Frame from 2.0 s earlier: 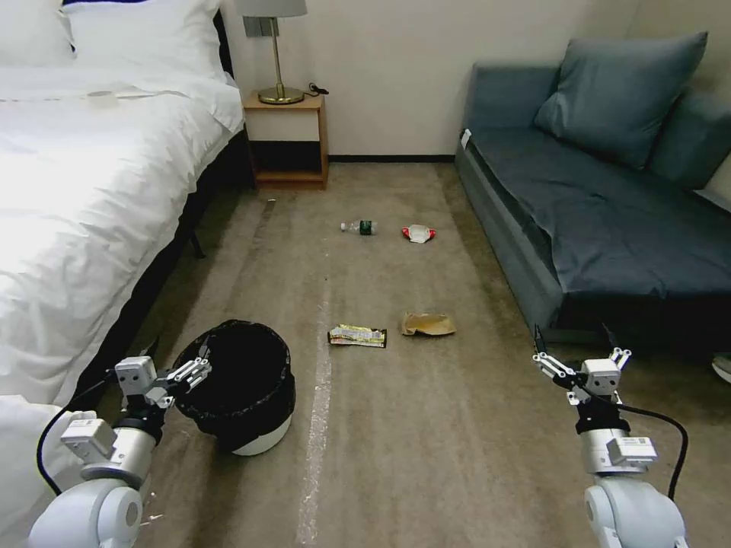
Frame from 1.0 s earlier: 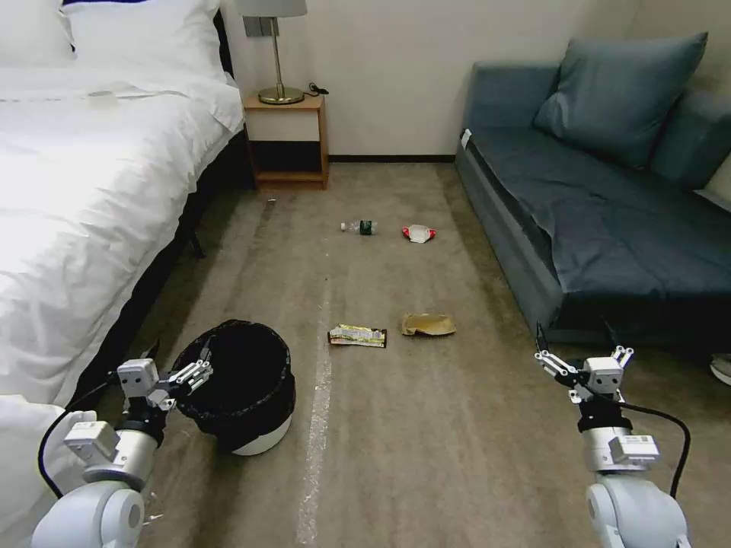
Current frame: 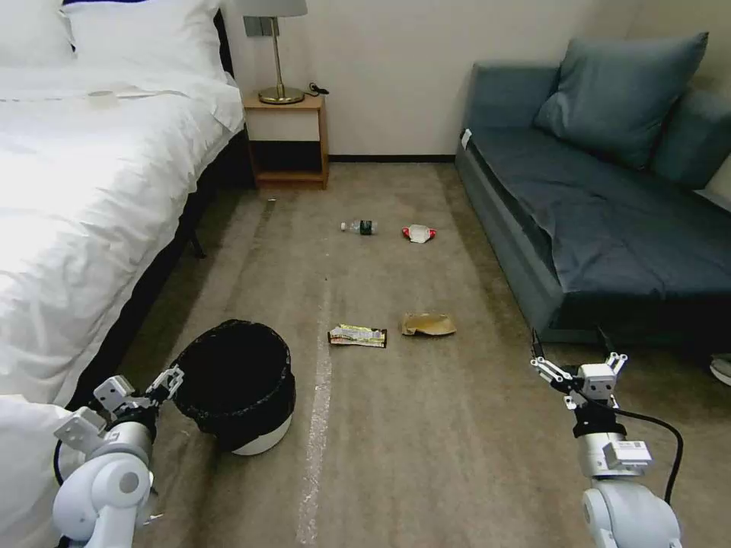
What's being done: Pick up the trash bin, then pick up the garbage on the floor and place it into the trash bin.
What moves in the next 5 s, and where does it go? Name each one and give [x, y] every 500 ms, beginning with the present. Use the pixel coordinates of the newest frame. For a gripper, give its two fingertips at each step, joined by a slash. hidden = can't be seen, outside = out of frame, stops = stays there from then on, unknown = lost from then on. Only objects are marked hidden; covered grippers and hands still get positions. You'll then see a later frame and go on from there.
trash bin with black liner: [235, 386] [235, 386] [235, 386] [235, 386] [232, 386] [225, 372] [218, 359] [216, 353] [221, 358] [227, 359] [227, 358]
robot's left gripper: [139, 395]/[180, 364] [162, 389]/[195, 357] [158, 398]/[187, 368] [173, 392]/[190, 374] [184, 387]/[186, 385] [176, 382]/[178, 380] [163, 355]/[166, 354] [155, 345]/[158, 344] [162, 350]/[164, 349] [171, 350]/[174, 349] [169, 350]/[171, 349]
robot's right gripper: [596, 328]/[535, 332] [589, 331]/[528, 336] [580, 333]/[520, 340] [572, 333]/[513, 342] [568, 332]/[510, 341] [566, 332]/[508, 341] [576, 321]/[516, 329] [570, 325]/[514, 331] [569, 330]/[515, 337] [573, 332]/[519, 339] [575, 333]/[520, 340]

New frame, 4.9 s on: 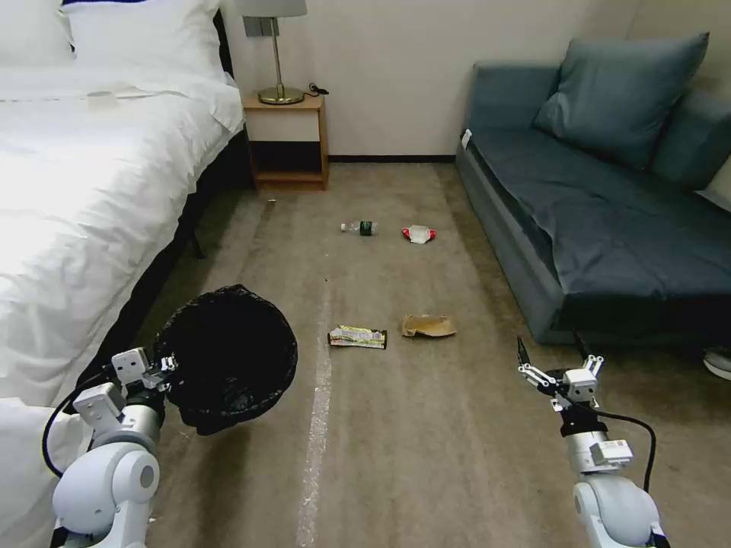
brown paper bag: [428, 326] [429, 330] [430, 335] [431, 341] [433, 347] [434, 356] [436, 365] [437, 374] [440, 385] [443, 397] [446, 408]
yellow snack wrapper: [358, 337] [358, 341] [358, 346] [358, 353] [358, 360] [358, 368] [358, 378] [358, 388] [359, 400] [359, 413] [359, 424]

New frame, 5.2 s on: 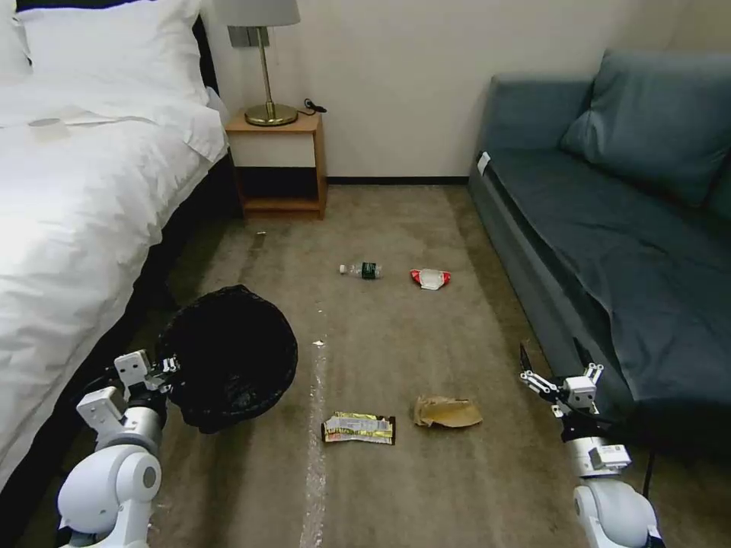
trash bin with black liner: [227, 357] [227, 357] [226, 360] [228, 365] [236, 361] [241, 361] [242, 361] [242, 362] [243, 360] [244, 359] [250, 360]
brown paper bag: [447, 412] [450, 425] [450, 425] [450, 425] [450, 425] [450, 425] [450, 425] [450, 423] [450, 422] [454, 417] [449, 371]
robot's left gripper: [171, 350]/[174, 349] [171, 350]/[173, 349] [170, 353]/[173, 352] [173, 359]/[175, 358] [179, 357]/[182, 356] [187, 356]/[189, 355] [188, 357]/[190, 356] [189, 357]/[191, 356] [189, 355]/[192, 354] [190, 354]/[193, 353] [198, 355]/[200, 354]
robot's right gripper: [576, 341]/[523, 348] [578, 343]/[524, 349] [576, 341]/[522, 349] [546, 323]/[504, 346] [495, 362]/[476, 399] [453, 395]/[448, 437] [442, 392]/[440, 433] [437, 399]/[435, 436] [440, 414]/[438, 429] [443, 417]/[443, 417] [438, 368]/[438, 368]

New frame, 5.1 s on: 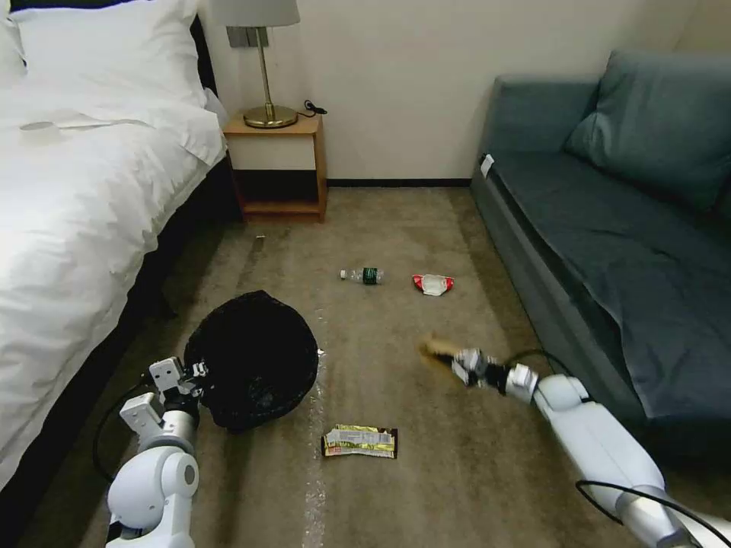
trash bin with black liner: [251, 361] [261, 358] [271, 356] [273, 357] [273, 358] [273, 359] [259, 359] [253, 356] stops
brown paper bag: [448, 360] [377, 320] [306, 280] [269, 304] [269, 337] [278, 372] [267, 370] [262, 366] [259, 365] stops
robot's left gripper: [200, 355]/[202, 354] [213, 351]/[215, 350] [220, 351]/[222, 350] [221, 350]/[223, 349] [224, 350]/[227, 349] [222, 351]/[224, 350] [207, 353]/[209, 352] [199, 350]/[201, 349] stops
robot's right gripper: [435, 345]/[435, 345] [365, 274]/[365, 274] [292, 281]/[292, 281] [255, 301]/[255, 301] [260, 314]/[253, 324] [271, 301]/[247, 338] [312, 259]/[282, 297] [367, 285]/[347, 317] [360, 325]/[354, 362] [360, 352]/[362, 391] [353, 396]/[357, 438]

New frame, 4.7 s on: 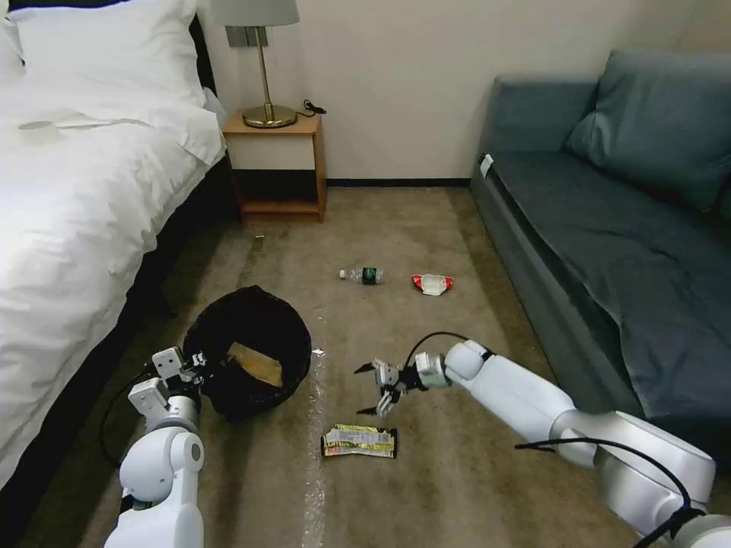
trash bin with black liner: [247, 353] [249, 355] [254, 351] [256, 353] stops
robot's right gripper: [357, 371]/[360, 411] [353, 409]/[357, 451] [356, 418]/[358, 460] [363, 422]/[365, 463] [362, 429]/[363, 470] [366, 421]/[365, 461] [371, 419]/[368, 458] [377, 419]/[372, 457] [378, 423]/[372, 459] [376, 431]/[373, 456] [376, 434]/[374, 453]

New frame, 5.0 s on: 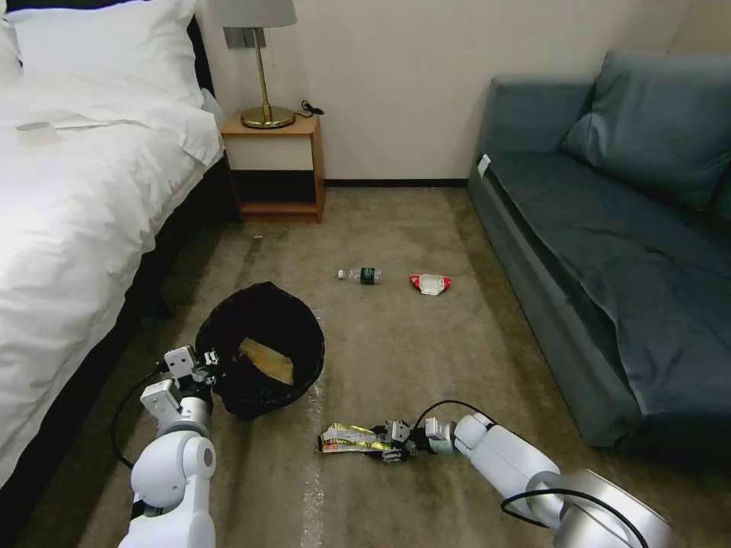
trash bin with black liner: [260, 349] [259, 348] [259, 348] [258, 348] [257, 348] [257, 347] [262, 351] [267, 347] [275, 345] stops
brown paper bag: [266, 361] [266, 360] [266, 360] [265, 360] [264, 359] [265, 358] [270, 362] [274, 357] [284, 356] stops
yellow snack wrapper: [355, 440] [353, 427] [353, 425] [356, 411] [367, 378] [391, 317] [389, 250] [296, 236] [248, 273] [263, 301] [278, 374]
robot's left gripper: [209, 344]/[211, 343] [208, 345]/[210, 344] [207, 344]/[209, 343] [207, 343]/[209, 342] [205, 343]/[207, 342] [206, 341]/[208, 341] [211, 346]/[213, 345] [217, 342]/[219, 341] [227, 339]/[229, 338] stops
robot's right gripper: [376, 434]/[374, 453] [374, 422]/[371, 436] [366, 430]/[366, 430] [370, 418]/[370, 418] [380, 392]/[380, 392] [408, 330]/[408, 330] [402, 268]/[402, 268] [313, 258]/[313, 258] [271, 297]/[271, 297] [283, 320]/[283, 321] [291, 311]/[274, 332]

